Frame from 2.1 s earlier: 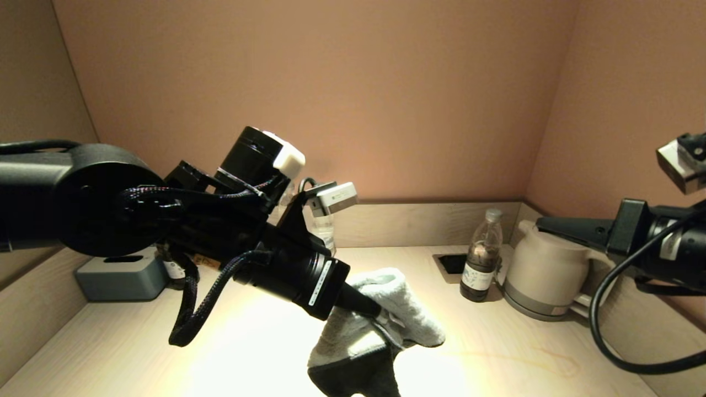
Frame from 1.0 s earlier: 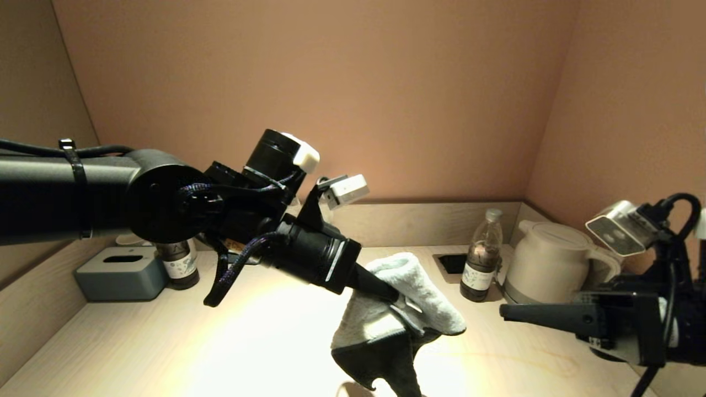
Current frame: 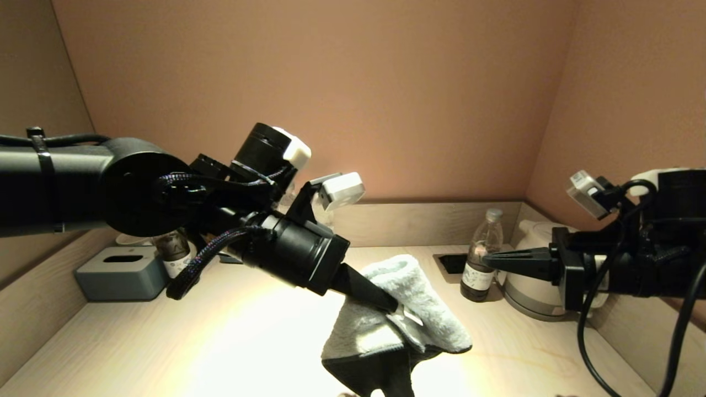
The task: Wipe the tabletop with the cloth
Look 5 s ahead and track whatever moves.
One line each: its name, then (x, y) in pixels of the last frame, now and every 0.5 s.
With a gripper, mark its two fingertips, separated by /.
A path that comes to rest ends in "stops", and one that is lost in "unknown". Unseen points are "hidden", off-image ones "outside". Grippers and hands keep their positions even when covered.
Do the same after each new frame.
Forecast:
grey and black cloth: (390, 326) (390, 319) (392, 312) (391, 309) (405, 314) (408, 315) (410, 318) (414, 316) (414, 312) (416, 312) (420, 314)
robot's left gripper: (396, 301)/(398, 302) (396, 287)/(397, 287) (396, 285)/(398, 284) (396, 281)/(398, 280) (411, 281)/(413, 281) (416, 285)/(417, 285) (418, 290)/(420, 289) (421, 289)/(423, 289) stops
robot's right gripper: (480, 254)/(480, 253) (468, 278)/(468, 278) (456, 313)/(455, 283) (462, 336)/(458, 278) (472, 351)/(459, 280) (465, 342)/(453, 273) (467, 345)/(451, 273) (469, 342)/(452, 279) (458, 313)/(457, 311) stops

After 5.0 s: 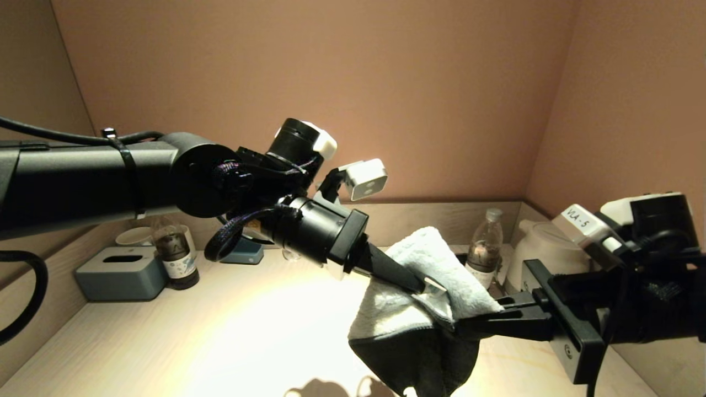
grey and black cloth: (420, 314) (427, 319) (452, 353) (447, 305) (473, 304) (469, 296) (461, 299) (453, 313) (446, 328) stops
robot's left gripper: (425, 286)/(427, 286) (416, 286)/(436, 282) (365, 252)/(385, 235) (303, 211)/(311, 196) (239, 172)/(240, 171) (61, 116)/(63, 115) outside outside outside outside outside
robot's right gripper: (457, 314)/(456, 312) (457, 314)/(456, 312) (461, 307)/(460, 305) (471, 254)/(471, 253) (466, 229)/(467, 228) (465, 230)/(465, 231) (450, 243)/(450, 243) (442, 279)/(443, 279) (448, 293)/(449, 293) (444, 296)/(445, 296) (440, 284)/(441, 284)

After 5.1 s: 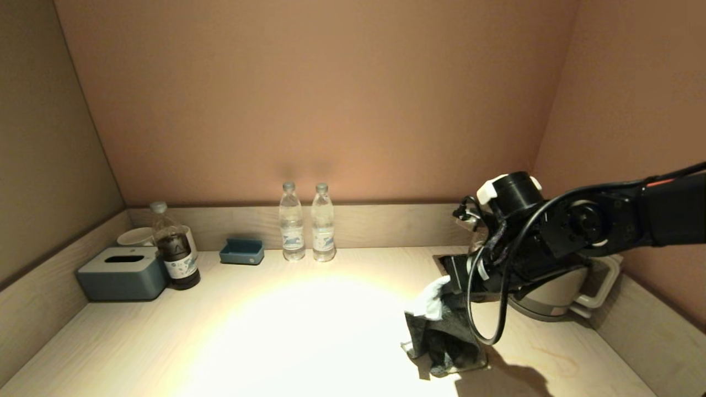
grey and black cloth: (443, 328) (432, 338) (411, 352) (389, 367) (396, 369) (403, 370) (421, 356) (455, 349) (507, 355) (535, 359) (537, 359)
robot's right gripper: (438, 284)/(439, 284) (415, 294)/(417, 294) (365, 325)/(367, 325) (344, 350)/(345, 349) (365, 386)/(367, 385) (395, 368)/(396, 367) (423, 348)/(424, 348) (492, 333)/(493, 333) (554, 343)/(555, 344) (582, 346)/(583, 346) (585, 350)/(587, 350)

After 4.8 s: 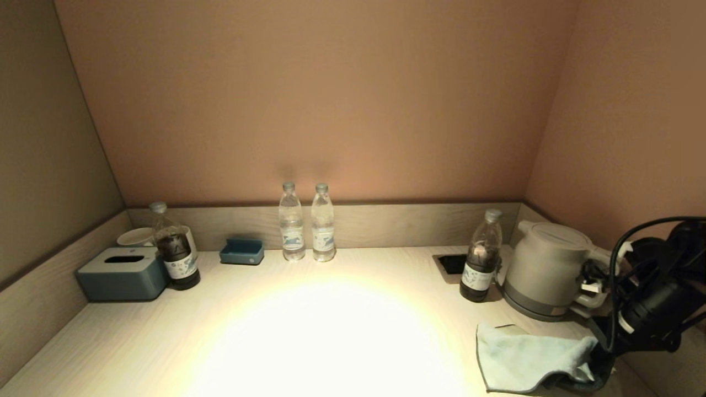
grey and black cloth: (538, 361) (535, 358) (526, 353) (517, 349) (503, 347) (488, 346) (469, 345) (432, 339) (411, 335) (410, 339) (415, 347)
robot's right gripper: (584, 348)/(585, 348) (576, 329)/(576, 328) (526, 289)/(527, 288) (502, 305)/(502, 305) (498, 326)/(498, 326) (474, 318)/(475, 317) (420, 307)/(421, 307) (379, 294)/(380, 294) (364, 285)/(365, 285) (386, 300)/(387, 300) (402, 317)/(403, 317)

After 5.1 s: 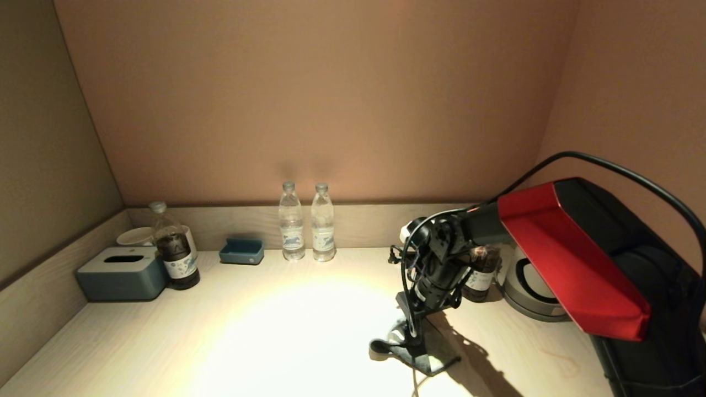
grey and black cloth: (416, 348) (415, 345) (414, 341) (412, 342) (412, 344) (412, 345) (413, 346) (407, 346) (387, 342) (379, 342) (410, 337)
robot's right gripper: (402, 317)/(403, 317) (386, 315)/(408, 307) (374, 307)/(407, 293) (363, 311)/(399, 294) (362, 322)/(398, 304) (363, 330)/(399, 312) (371, 328)/(391, 319) (376, 323)/(377, 322) (357, 318)/(359, 317) (348, 329)/(350, 328) (379, 317)/(381, 316)

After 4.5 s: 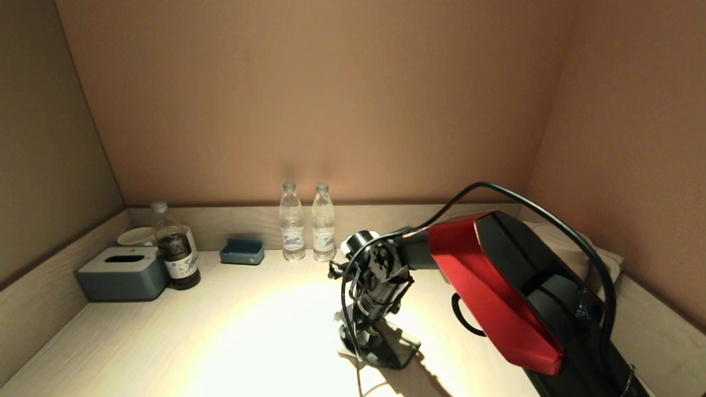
grey and black cloth: (378, 342) (412, 336) (427, 336) (414, 345) (395, 358) (388, 372) (430, 369) (465, 371) (489, 367) (513, 367) (535, 367)
robot's right gripper: (349, 329)/(350, 327) (383, 316)/(385, 315) (416, 308)/(418, 307) (408, 312)/(410, 311) (362, 334)/(364, 333) (356, 347)/(358, 346) (405, 339)/(407, 338) (443, 341)/(445, 340) (470, 347)/(473, 346) (491, 344)/(493, 343) (519, 352)/(521, 351)

